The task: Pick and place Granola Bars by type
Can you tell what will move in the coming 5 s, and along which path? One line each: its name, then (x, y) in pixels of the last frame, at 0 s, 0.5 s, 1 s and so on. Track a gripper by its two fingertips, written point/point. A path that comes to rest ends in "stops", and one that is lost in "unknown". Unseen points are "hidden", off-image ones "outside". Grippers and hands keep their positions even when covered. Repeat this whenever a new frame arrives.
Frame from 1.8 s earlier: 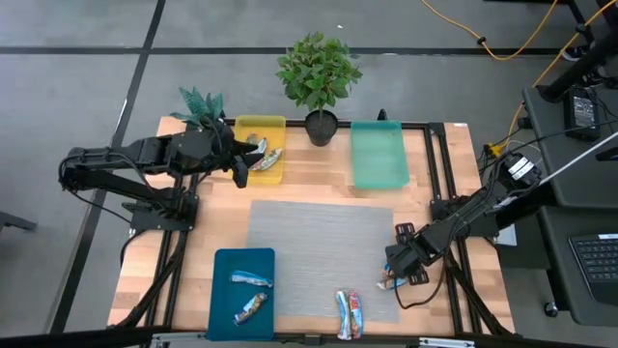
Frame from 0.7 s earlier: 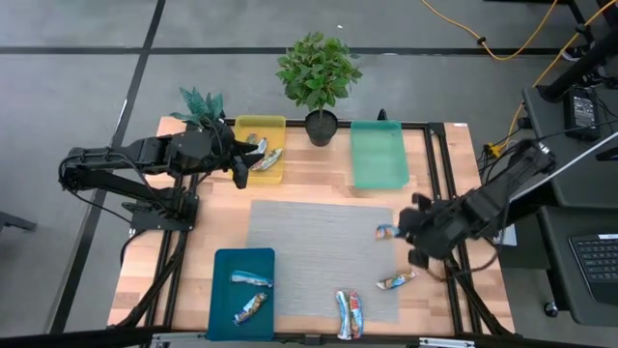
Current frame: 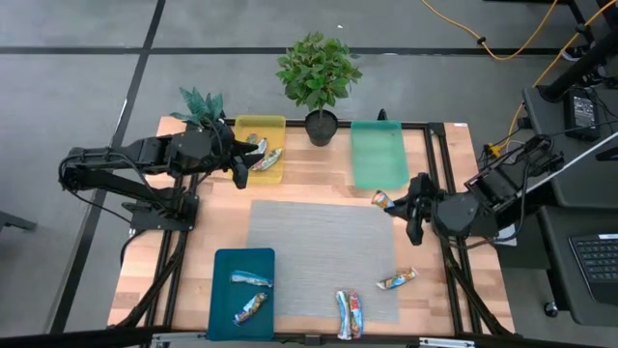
orange and blue granola bar: (386, 203) (392, 159) (409, 122) (411, 103) (396, 113) (381, 135) (377, 147) (373, 155) stops
robot's left gripper: (259, 148)/(264, 155) (259, 149)/(264, 156) (260, 150)/(265, 158) (260, 142)/(264, 151) (260, 136)/(266, 145) (259, 132)/(265, 141) (269, 137)/(275, 145) stops
robot's right gripper: (385, 209)/(386, 207) (386, 172)/(387, 171) (412, 129)/(414, 127) (416, 109)/(418, 108) (396, 123)/(398, 121) (388, 142)/(389, 141) (379, 152)/(381, 150) (378, 157)/(380, 155) (378, 158)/(385, 150) (403, 196)/(405, 185) (405, 217)/(405, 203)

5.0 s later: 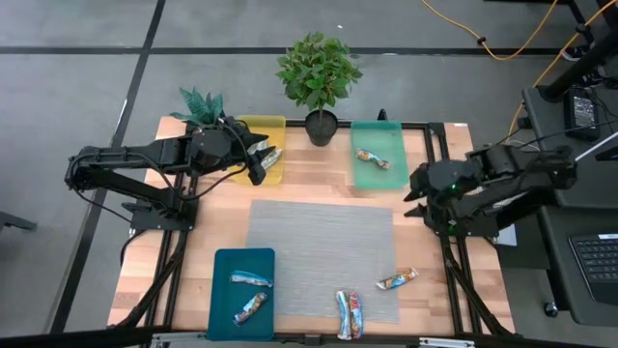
orange and blue granola bar: (397, 279) (397, 279) (397, 279) (397, 279) hidden hidden hidden hidden (389, 244) (386, 214) (397, 160)
robot's right gripper: (405, 217)/(405, 203) (407, 257)/(405, 245) (416, 270)/(416, 258) (410, 282)/(411, 264) (398, 294)/(396, 271) (397, 291)/(395, 270) (398, 291)/(397, 282) (401, 285)/(401, 283) (389, 249)/(390, 247) (383, 222)/(384, 221) (393, 165)/(394, 164)

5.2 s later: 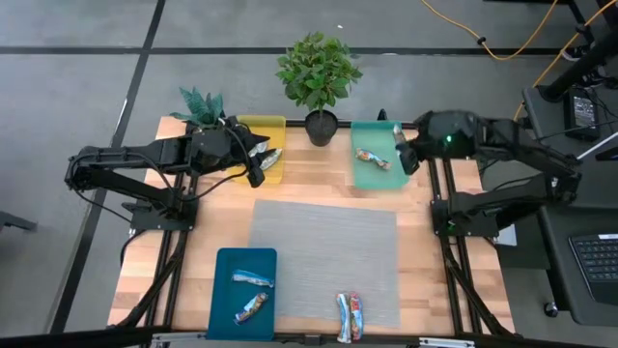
orange and blue granola bar: (402, 139) (408, 106) (401, 109) (393, 111) (388, 122) (385, 136) (384, 146) (382, 149) stops
robot's right gripper: (397, 148)/(398, 147) (405, 115)/(407, 114) (401, 99)/(403, 97) (391, 111)/(392, 110) (387, 120)/(387, 120) (384, 138)/(385, 138) (385, 147)/(385, 146) (383, 148)/(384, 147) (378, 143)/(380, 142) (376, 144)/(378, 141) (378, 164)/(379, 161)

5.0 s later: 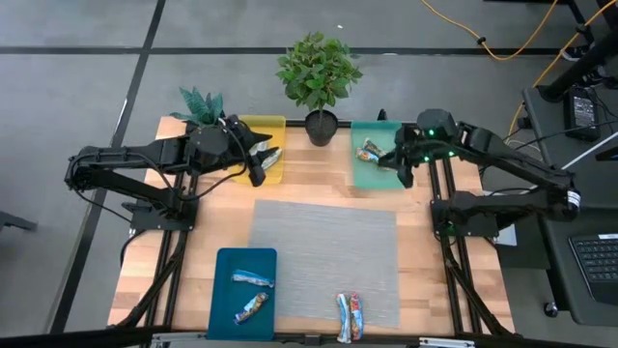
pink and blue granola bar: (355, 316) (355, 316) (355, 316) (355, 316) (355, 316) (355, 316) (355, 316) (356, 316) (363, 300) (374, 262) (356, 218)
robot's left gripper: (273, 137)/(278, 147) (275, 141)/(279, 151) (276, 143)/(280, 154) (276, 143)/(279, 154) (276, 143)/(279, 154) (273, 146)/(277, 156) (273, 146)/(277, 156) (274, 148)/(278, 158) (274, 149)/(278, 158) (274, 149)/(278, 158) (285, 154)/(288, 165)
robot's right gripper: (378, 164)/(379, 161) (374, 194)/(374, 190) (364, 229)/(364, 226) (371, 277)/(371, 275) (372, 306)/(372, 304) (364, 325)/(366, 307) (353, 316)/(364, 298) (355, 313)/(363, 301) (377, 293)/(378, 291) (390, 244)/(391, 242) (369, 188)/(369, 186)

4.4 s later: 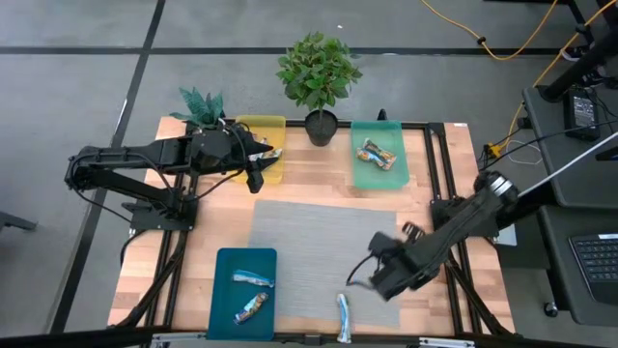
pink and blue granola bar: (378, 271) (360, 227) (342, 183) (327, 147) (320, 144) (317, 145) (314, 145) (312, 146) (295, 142) (274, 138) (257, 115)
robot's left gripper: (274, 149)/(278, 158) (280, 151)/(284, 161) (292, 149)/(297, 165) (304, 144)/(310, 162) (317, 146)/(322, 163) (317, 146)/(322, 160) (319, 149)/(320, 154) (319, 151)/(320, 152) (305, 147)/(305, 148) (282, 144)/(283, 145) (263, 121)/(263, 122)
robot's right gripper: (390, 255)/(392, 253) (374, 198)/(375, 196) (346, 160)/(347, 159) (325, 138)/(326, 136) (319, 137)/(320, 135) (311, 140)/(311, 138) (310, 140)/(310, 138) (317, 143)/(317, 134) (369, 155)/(370, 146) (384, 150)/(387, 141) (384, 153)/(387, 144)

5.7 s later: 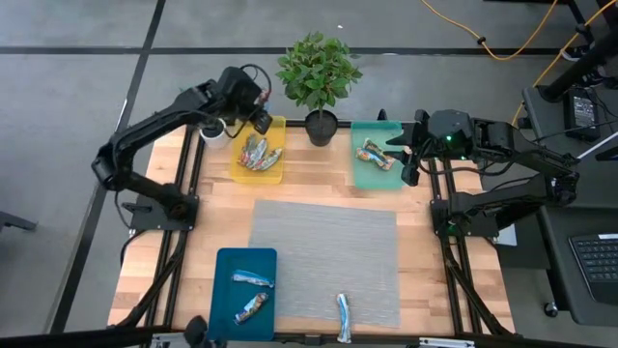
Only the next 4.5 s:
pink and blue granola bar: (264, 100) (265, 116) (264, 132) stops
robot's left gripper: (265, 112)/(265, 113) (264, 124)/(265, 125) (262, 132)/(262, 133) (257, 132)/(259, 134) (259, 131)/(263, 135) (254, 113)/(259, 117) (242, 110)/(247, 114) (242, 122)/(246, 127) (250, 137)/(253, 143) (253, 150)/(256, 156)
robot's right gripper: (384, 153)/(387, 144) (384, 153)/(387, 144) (387, 156)/(389, 147) (387, 156)/(389, 147) (390, 159)/(392, 150) (394, 210)/(390, 201) (372, 253)/(364, 244) (362, 285)/(343, 272) (349, 307)/(330, 295) (355, 314)/(336, 305)

